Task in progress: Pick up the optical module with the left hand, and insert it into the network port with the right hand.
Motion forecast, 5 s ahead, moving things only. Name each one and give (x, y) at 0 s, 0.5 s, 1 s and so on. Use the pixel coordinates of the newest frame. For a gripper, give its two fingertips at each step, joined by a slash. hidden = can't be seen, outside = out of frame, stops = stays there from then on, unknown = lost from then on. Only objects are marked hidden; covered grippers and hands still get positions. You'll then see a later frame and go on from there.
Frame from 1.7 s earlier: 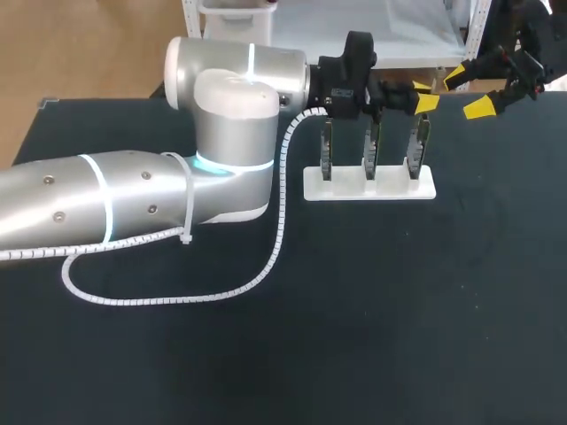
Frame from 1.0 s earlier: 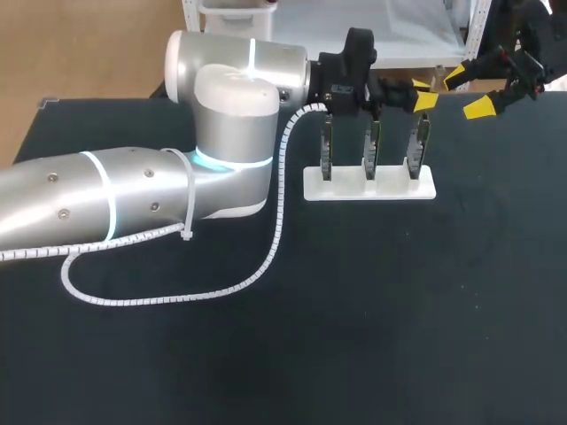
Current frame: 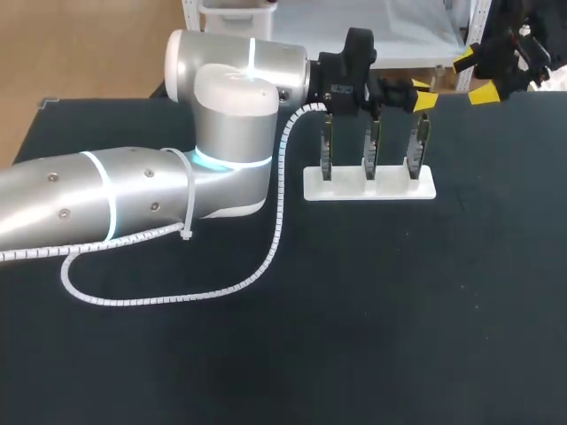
robot's left gripper: (431, 95)/(433, 99) (431, 95)/(433, 99) (431, 95)/(433, 99) (431, 95)/(433, 99) (431, 95)/(433, 99) (431, 95)/(433, 99) (431, 95)/(433, 99) (431, 94)/(434, 101) (427, 83)/(438, 111) (417, 78)/(427, 111) (408, 91)/(418, 124)
robot's right gripper: (468, 97)/(453, 69) (459, 85)/(443, 55) (452, 88)/(432, 60) (445, 88)/(425, 59) (444, 88)/(424, 59) (442, 88)/(424, 59) (439, 82)/(429, 66) (435, 77)/(432, 73) (435, 77)/(433, 72) (439, 75)/(436, 71) (440, 75)/(437, 70)

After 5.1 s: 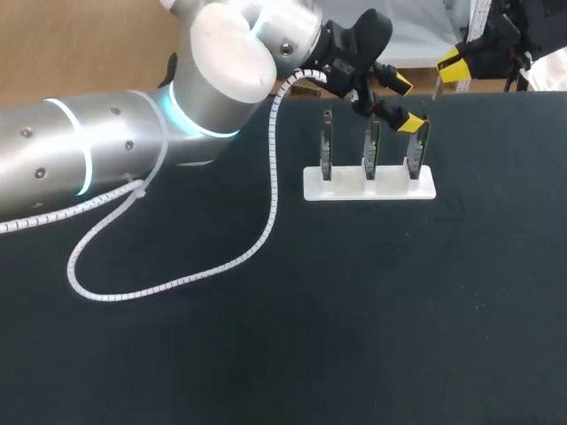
small metal optical module: (439, 84) (439, 84) (440, 84) (437, 89) (435, 93) (432, 99) (428, 103) stops
robot's right gripper: (440, 75)/(438, 70) (441, 75)/(438, 70) (442, 74)/(439, 70) (441, 76)/(438, 72) (435, 84)/(433, 80) (433, 89)/(431, 85) (429, 92)/(426, 88) stops

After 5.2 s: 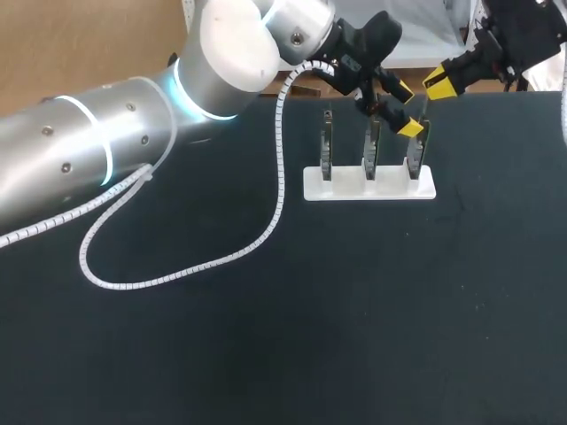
robot's right gripper: (427, 93)/(425, 88) (429, 96)/(427, 90) (430, 94)/(428, 89) (427, 93)/(425, 88) (427, 93)/(425, 88) (429, 92)/(427, 87) (428, 94)/(425, 89) (427, 95)/(424, 90) (427, 99)/(425, 94) (428, 103)/(422, 89) (449, 104)/(433, 77)

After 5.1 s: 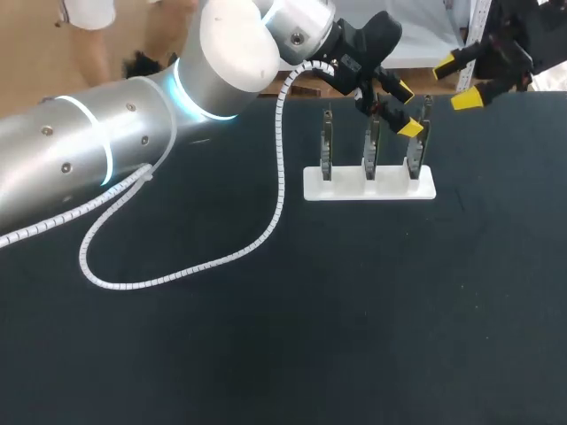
small metal optical module: (425, 111) (425, 111) (425, 111) (425, 111) (425, 111) (425, 111) (425, 113) (424, 116) (423, 119) stops
robot's right gripper: (451, 103)/(435, 76) (453, 94)/(439, 69) (446, 83)/(444, 78) (431, 83)/(431, 83) (427, 87)/(427, 86) (425, 91)/(425, 90) (425, 98)/(425, 98) (423, 102)/(423, 102) (423, 105)/(422, 105) (422, 107)/(422, 107) (421, 109)/(421, 109)

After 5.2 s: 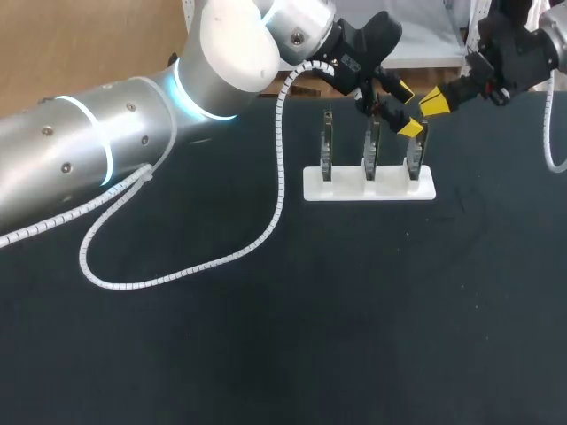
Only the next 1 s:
robot's left gripper: (409, 100)/(417, 130) (409, 100)/(417, 130) (413, 83)/(420, 116)
robot's right gripper: (422, 110)/(421, 110) (426, 100)/(426, 100) (443, 88)/(443, 87)

